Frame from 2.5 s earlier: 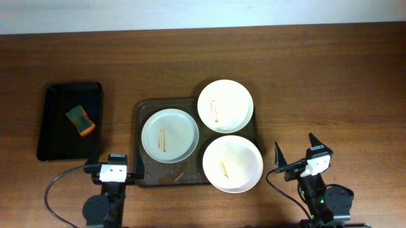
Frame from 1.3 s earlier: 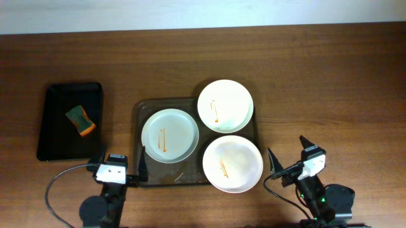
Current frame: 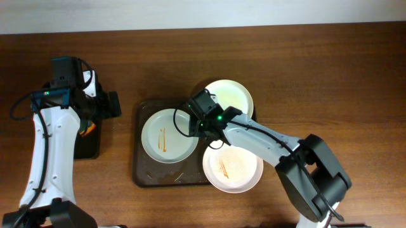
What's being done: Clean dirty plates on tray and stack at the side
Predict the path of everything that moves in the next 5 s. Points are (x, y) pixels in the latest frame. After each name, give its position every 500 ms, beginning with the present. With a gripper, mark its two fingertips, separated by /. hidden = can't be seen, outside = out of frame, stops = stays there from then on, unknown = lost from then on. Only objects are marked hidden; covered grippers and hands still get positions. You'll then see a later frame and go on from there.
green and orange sponge: (81, 120) (81, 120) (82, 124) (75, 113) (146, 124) (160, 136) (152, 136) (139, 108) (132, 99) stops
pale blue plate: (170, 136) (169, 131) (169, 131) (169, 131) (168, 132) (168, 134) (167, 135) (166, 135) (172, 131) (200, 129) (241, 130)
robot's left gripper: (85, 115)/(117, 108) (70, 121)/(98, 111) (86, 121)/(86, 121) (75, 105)/(75, 105) (153, 126)/(153, 126) (170, 133)/(170, 133) (153, 134)/(153, 134) (156, 108)/(156, 108) (130, 99)/(130, 99) stops
robot's right gripper: (194, 127)/(203, 127) (197, 130)/(197, 130) (197, 130)/(197, 130) (196, 131)/(196, 131) (195, 132)/(195, 132) (195, 133)/(195, 133) (193, 134)/(194, 134) (193, 134)/(194, 134) (199, 129)/(199, 129) (201, 120)/(201, 120) (222, 115)/(222, 115)

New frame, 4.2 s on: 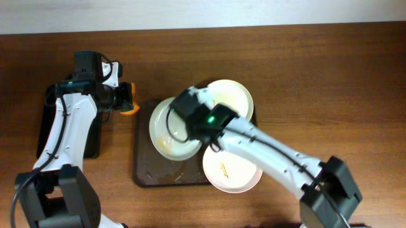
green and orange sponge: (130, 100) (130, 101) (131, 101) (131, 101) (131, 101) (133, 104) (141, 115) (148, 126) (158, 130) (169, 128) (161, 117)
pale blue plate: (176, 129) (217, 129) (258, 130) (291, 130) stops
pinkish white plate: (233, 163) (233, 163) (233, 163) (233, 163) (232, 163) (226, 162) (205, 153) (184, 144) (176, 139) (176, 137) (192, 136)
robot's left gripper: (129, 99)/(129, 99) (128, 100)/(128, 100) (131, 101)/(131, 101) (131, 101)/(131, 101) (131, 101)/(131, 101) (131, 101)/(131, 101) (131, 103)/(131, 103) (151, 122)/(151, 122) (170, 139)/(170, 139) (168, 127)/(168, 127) (174, 141)/(174, 141)
robot's right gripper: (204, 122)/(204, 122) (205, 115)/(205, 115) (283, 107)/(284, 107) (305, 137)/(317, 145) (258, 164)/(268, 166) (249, 159)/(249, 159) (208, 143)/(214, 145) (205, 144)/(205, 144) (202, 147)/(202, 147) stops

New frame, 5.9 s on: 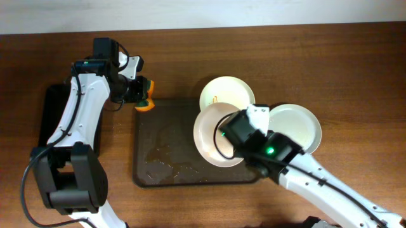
green and orange sponge: (146, 97) (146, 97) (149, 98) (149, 98) (149, 98) (153, 99) (162, 110) (174, 133) (179, 139) (175, 135) (171, 131)
pinkish white plate: (220, 134) (206, 130) (298, 132) (291, 130) stops
cream plate: (227, 103) (227, 103) (227, 103) (217, 110) (197, 127) (186, 131) (183, 129) stops
robot's left gripper: (147, 96)/(147, 96) (147, 96)/(147, 96) (150, 97)/(150, 97) (150, 96)/(150, 96) (150, 96)/(150, 96) (150, 97)/(150, 97) (165, 110)/(165, 110) (179, 135)/(179, 135) (174, 123)/(174, 123) (185, 151)/(185, 151) (165, 121)/(165, 121)
robot's right gripper: (251, 136)/(252, 136) (235, 132)/(235, 132) (326, 146)/(327, 146) (249, 106)/(260, 111) (203, 133)/(216, 134) (214, 134)/(214, 134) (210, 133)/(210, 133) stops

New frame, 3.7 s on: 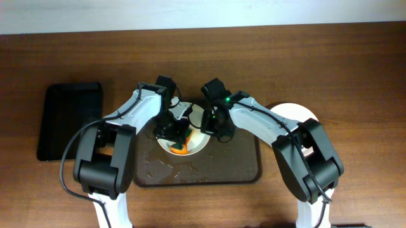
green and orange sponge: (181, 142) (177, 138) (174, 134) (170, 130) (165, 110) (162, 95) (158, 88) (158, 88) (125, 92) (89, 114) (77, 124)
cream plate: (183, 129) (182, 130) (181, 130) (181, 130) (182, 123) (201, 121) (239, 109) (280, 126) (294, 131) stops
robot's left gripper: (184, 145)/(184, 145) (179, 134)/(179, 134) (183, 127)/(183, 127) (175, 131)/(175, 131) (155, 104)/(155, 104) (161, 86)/(161, 86) (162, 80)/(162, 80) (161, 79)/(161, 79) (156, 80)/(156, 80) (80, 118)/(80, 118) (87, 76)/(118, 67)
robot's right gripper: (210, 132)/(210, 133) (209, 131)/(209, 131) (210, 131)/(210, 131) (208, 132)/(208, 132) (207, 130)/(209, 131) (229, 133)/(229, 133) (263, 115)/(263, 115) (305, 122)/(305, 122) (304, 130)/(316, 137) (248, 121)/(265, 121) (260, 103)/(295, 102)

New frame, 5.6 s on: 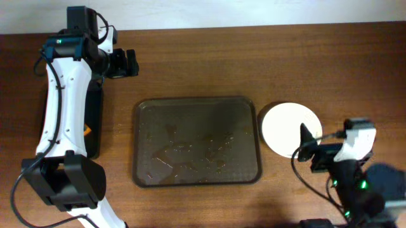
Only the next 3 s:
robot's left gripper: (107, 73)/(138, 68) (107, 73)/(138, 68) (107, 73)/(138, 68) (88, 95)/(127, 94) (109, 142)/(144, 147) stops
robot's right gripper: (302, 123)/(343, 120) (283, 140)/(315, 135) stops

